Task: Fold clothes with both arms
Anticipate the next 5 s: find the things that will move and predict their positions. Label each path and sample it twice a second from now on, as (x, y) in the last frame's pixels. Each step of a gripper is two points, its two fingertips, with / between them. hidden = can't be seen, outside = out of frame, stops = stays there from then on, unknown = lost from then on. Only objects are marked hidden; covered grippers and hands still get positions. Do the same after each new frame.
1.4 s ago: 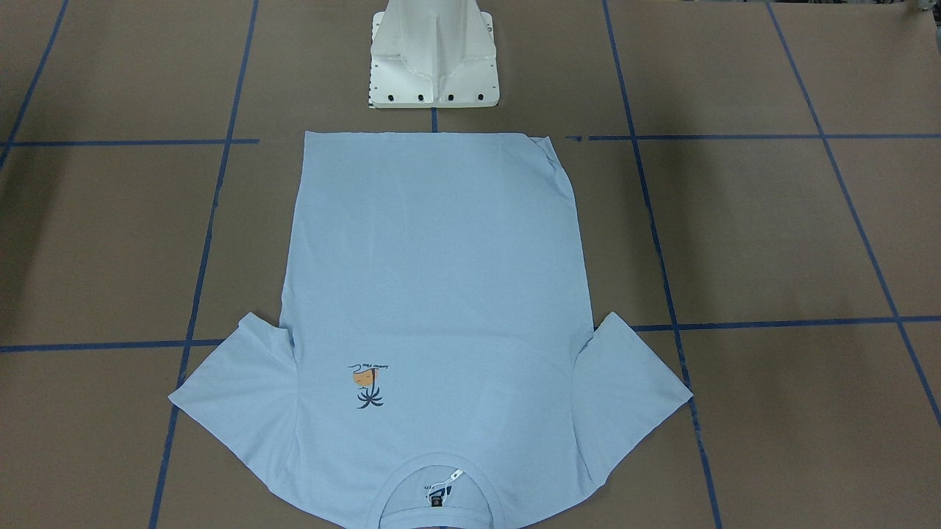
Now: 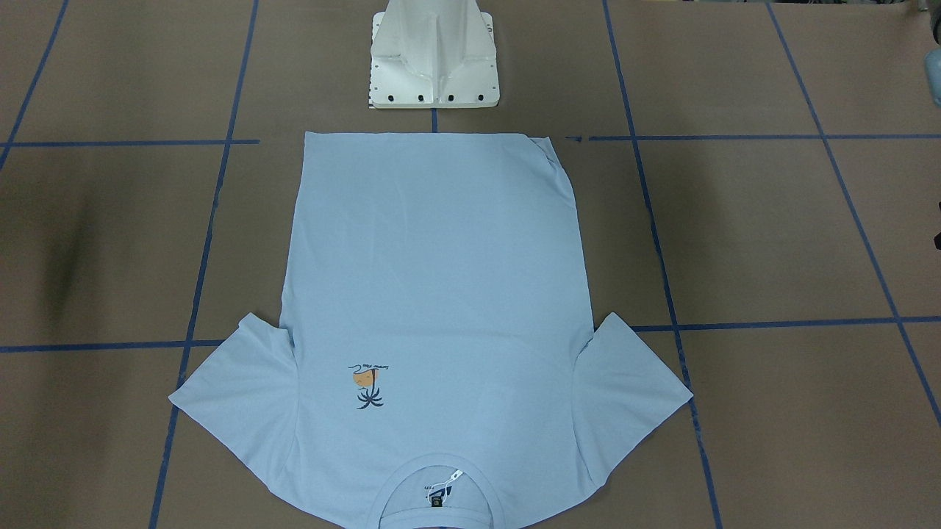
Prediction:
robot's left gripper: outside outside/(932, 266) outside/(934, 279) stops
robot's right gripper: outside (150, 370)/(87, 404) (229, 394)/(173, 423) (210, 401)/(154, 428) (217, 384)/(164, 407) (200, 392)/(168, 405) (188, 395)/(179, 399) (191, 396)/(190, 396) (219, 392)/(219, 392) (299, 365)/(298, 365) (341, 400)/(340, 401)

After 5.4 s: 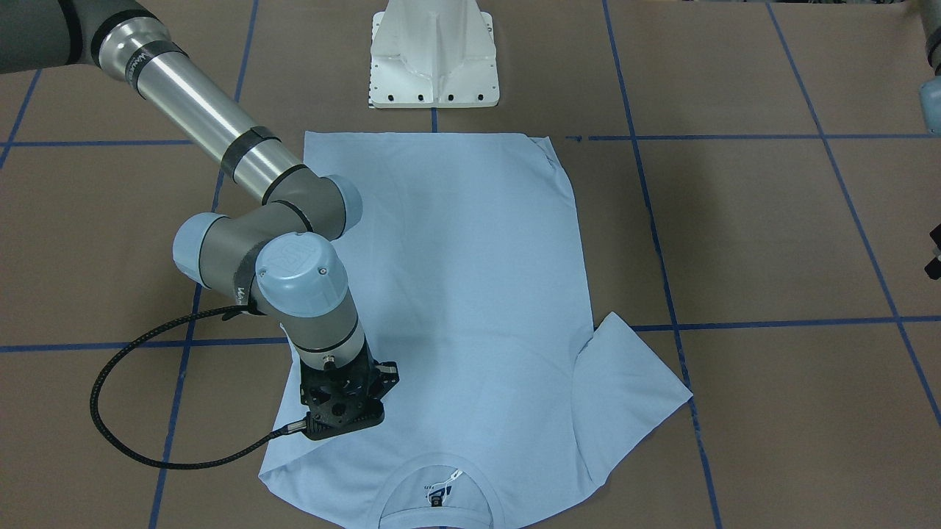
robot's left gripper: outside/(934, 278) outside/(934, 277) outside/(892, 297) (789, 342)/(734, 343) (718, 372)/(670, 383) (705, 380)/(660, 392) (700, 383)/(659, 393) (693, 386)/(660, 393) (685, 388)/(663, 393) (667, 389)/(666, 389) (595, 380)/(594, 380)
robot's right gripper: (361, 411)/(361, 411) (369, 419)/(367, 420) (399, 404)/(349, 415) (374, 348)/(310, 353) (320, 340)/(255, 342) (311, 339)/(246, 341) (309, 340)/(244, 342) (310, 340)/(245, 342) (310, 340)/(245, 342) (302, 341)/(238, 342) (295, 343)/(232, 345)

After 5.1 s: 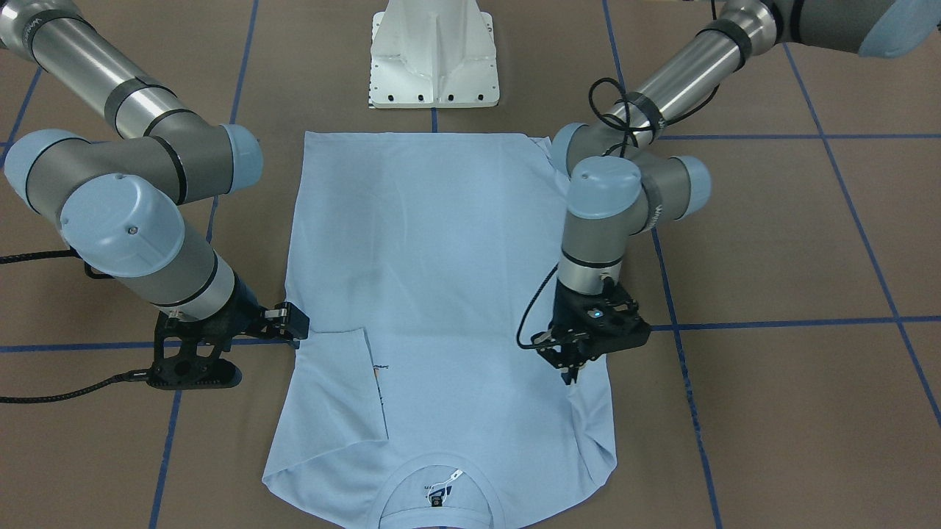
robot's left gripper: (566, 383)/(565, 384) (494, 389)/(492, 389) (501, 381)/(459, 389) (531, 328)/(477, 330) (594, 250)/(538, 246) (602, 228)/(545, 221) (598, 221)/(541, 212) stops
robot's right gripper: (295, 342)/(232, 345) (285, 343)/(222, 345) (285, 339)/(224, 342) (312, 279)/(255, 283) (343, 189)/(293, 192) (345, 156)/(298, 157) (331, 160)/(286, 159) (329, 158)/(286, 157) (331, 152)/(288, 151) (328, 149)/(297, 149) (318, 145)/(312, 145)

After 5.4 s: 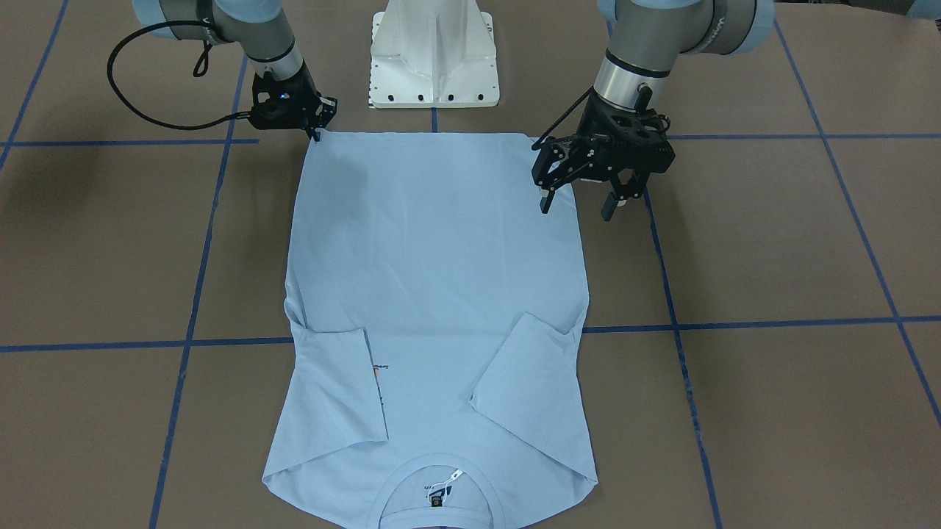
robot's left gripper: (602, 220)/(546, 213) (600, 196)/(552, 196) (573, 158)/(533, 168) (577, 151)/(540, 164) (577, 148)/(541, 160) (569, 144)/(537, 155) (560, 142)/(537, 151) (554, 144)/(539, 150) (547, 145)/(546, 146) (544, 140)/(543, 140) (547, 125)/(547, 126)

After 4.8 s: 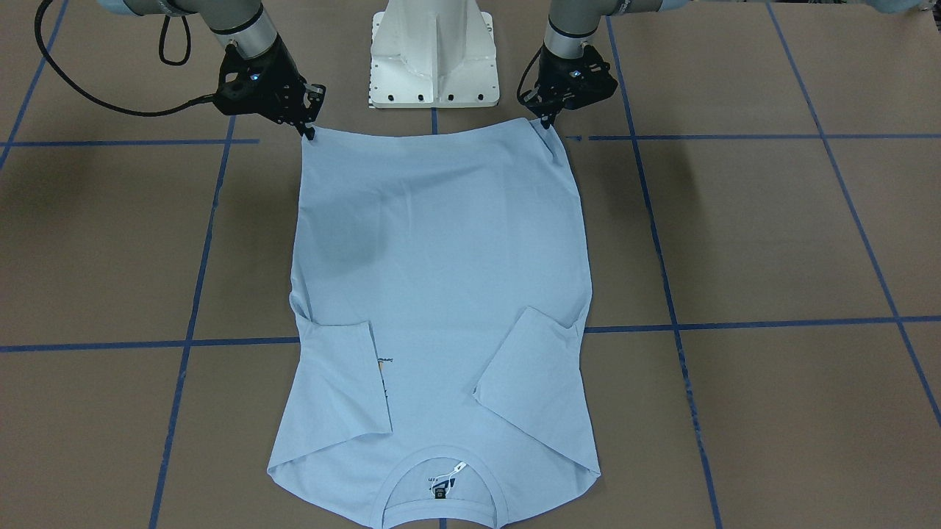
light blue T-shirt: (438, 328) (436, 319) (436, 285) (438, 246) (441, 244) (445, 266) (449, 285) (451, 298) (453, 312) (454, 320) (453, 323)
robot's left gripper: (546, 128)/(546, 128) (547, 123)/(547, 123) (535, 91)/(534, 92) (537, 52)/(536, 52) (541, 54)/(540, 54) (551, 78)/(550, 78) (573, 122)/(572, 122) (607, 198)/(606, 198) (621, 280)/(620, 280) (630, 320)/(629, 320) (629, 332)/(628, 332)
robot's right gripper: (311, 138)/(309, 138) (291, 135)/(289, 135) (284, 121)/(282, 121) (271, 85)/(270, 85) (274, 84)/(272, 84) (289, 131)/(288, 131) (275, 214)/(273, 214) (291, 281)/(289, 281) (303, 339)/(301, 339) (307, 380)/(305, 380) (301, 392)/(299, 392)

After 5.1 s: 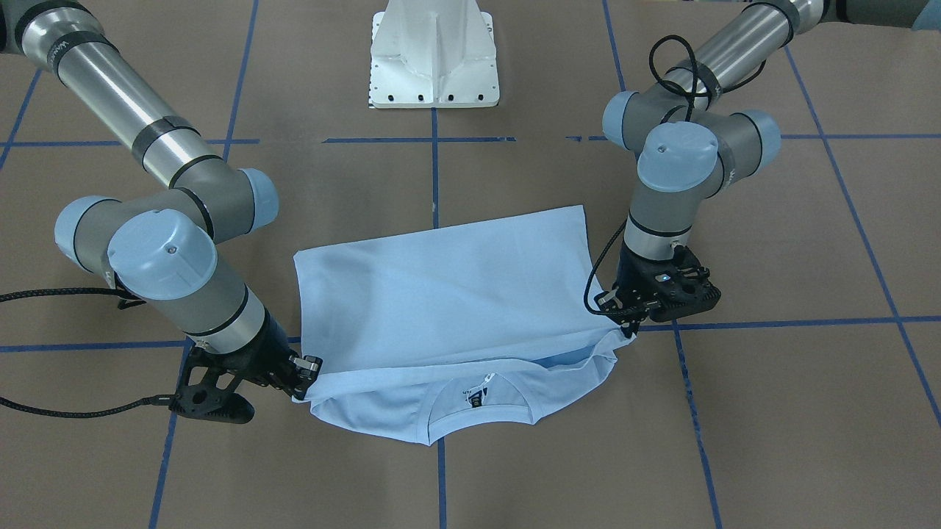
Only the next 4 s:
robot's left gripper: (628, 335)/(627, 335) (630, 336)/(619, 339) (658, 330)/(608, 342) (663, 322)/(609, 334) (665, 315)/(611, 326) (663, 310)/(609, 320) (652, 301)/(600, 313) stops
robot's right gripper: (301, 393)/(299, 393) (311, 396)/(299, 395) (321, 396)/(268, 390) (328, 318)/(277, 318) (329, 271)/(281, 273) (313, 266)/(289, 267) (293, 238)/(293, 238) (301, 232)/(300, 232) (325, 242)/(290, 246)

